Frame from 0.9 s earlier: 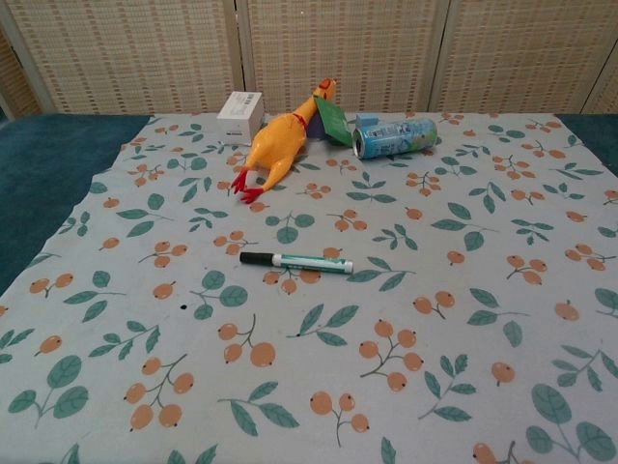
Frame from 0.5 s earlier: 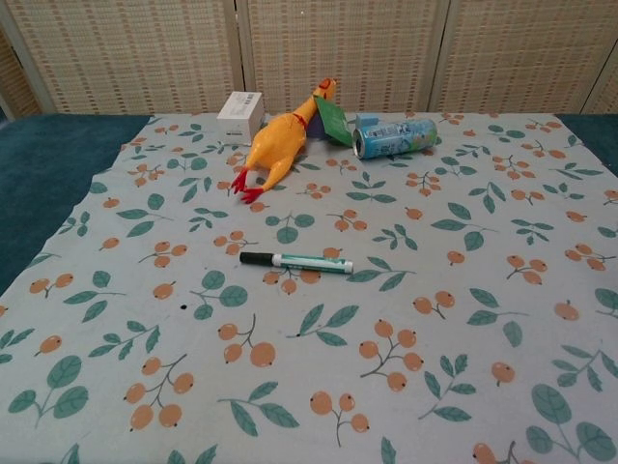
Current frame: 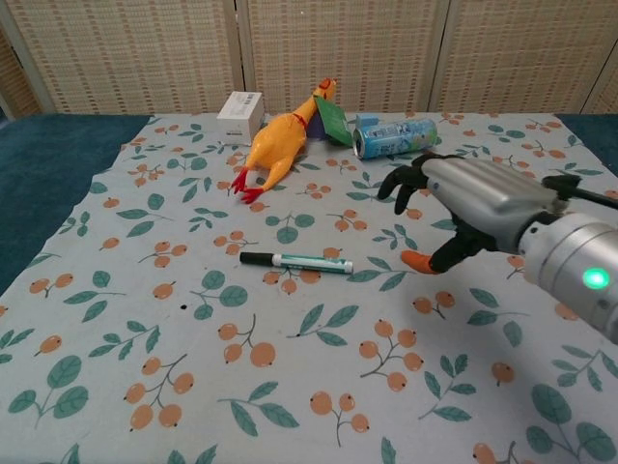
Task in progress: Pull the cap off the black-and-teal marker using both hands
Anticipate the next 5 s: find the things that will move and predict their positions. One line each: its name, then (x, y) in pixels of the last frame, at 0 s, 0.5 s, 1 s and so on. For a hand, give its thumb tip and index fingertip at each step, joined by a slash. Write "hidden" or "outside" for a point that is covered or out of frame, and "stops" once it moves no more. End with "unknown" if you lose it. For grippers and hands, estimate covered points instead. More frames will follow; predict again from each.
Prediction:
white and teal marker body: (310, 263) (310, 263) (309, 267) (309, 271) (307, 275) (305, 272) (312, 255) (335, 182) (294, 190) (259, 192) (244, 194)
black marker cap: (257, 258) (257, 258) (256, 261) (256, 264) (255, 271) (251, 272) (254, 245) (281, 148) (234, 150) (201, 149) (188, 149)
left robot hand: outside outside outside outside outside outside outside (0, 130)/(43, 102) (88, 136)/(121, 107) (143, 150)/(169, 122) (169, 154)/(189, 129)
right robot hand: (404, 255)/(380, 196) (330, 263)/(315, 227) (322, 274)/(309, 246) (316, 281)/(306, 261) (315, 281)/(308, 267) (312, 277)/(307, 265) (317, 262)/(312, 247) (340, 191)/(335, 174) (299, 200)/(293, 181) (263, 203)/(260, 183) (249, 206)/(245, 187)

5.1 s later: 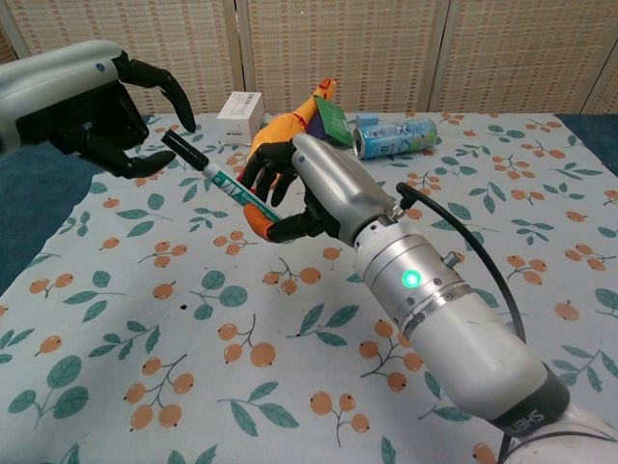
white and teal marker body: (241, 194) (238, 188) (236, 192) (229, 192) (230, 196) (230, 193) (250, 191) (299, 214) (345, 256) (358, 276) (358, 276)
black marker cap: (185, 150) (182, 142) (183, 143) (179, 141) (182, 144) (182, 139) (166, 116) (151, 179) (170, 258) (209, 286) (210, 287)
left robot hand: (173, 155)/(192, 130) (181, 161)/(196, 139) (188, 162)/(200, 144) (187, 160)/(196, 145) (192, 164)/(201, 150) (194, 157)/(202, 145) (177, 133)/(186, 121) (160, 195)/(167, 185) (167, 266)/(177, 253) (159, 254)/(189, 217) (116, 201)/(154, 129)
right robot hand: (247, 207)/(242, 188) (244, 201)/(242, 182) (241, 206)/(239, 187) (236, 208)/(233, 187) (234, 211)/(233, 190) (234, 209)/(233, 187) (258, 210)/(256, 188) (308, 229)/(301, 210) (358, 258)/(340, 236) (394, 244)/(353, 191) (458, 213)/(416, 127)

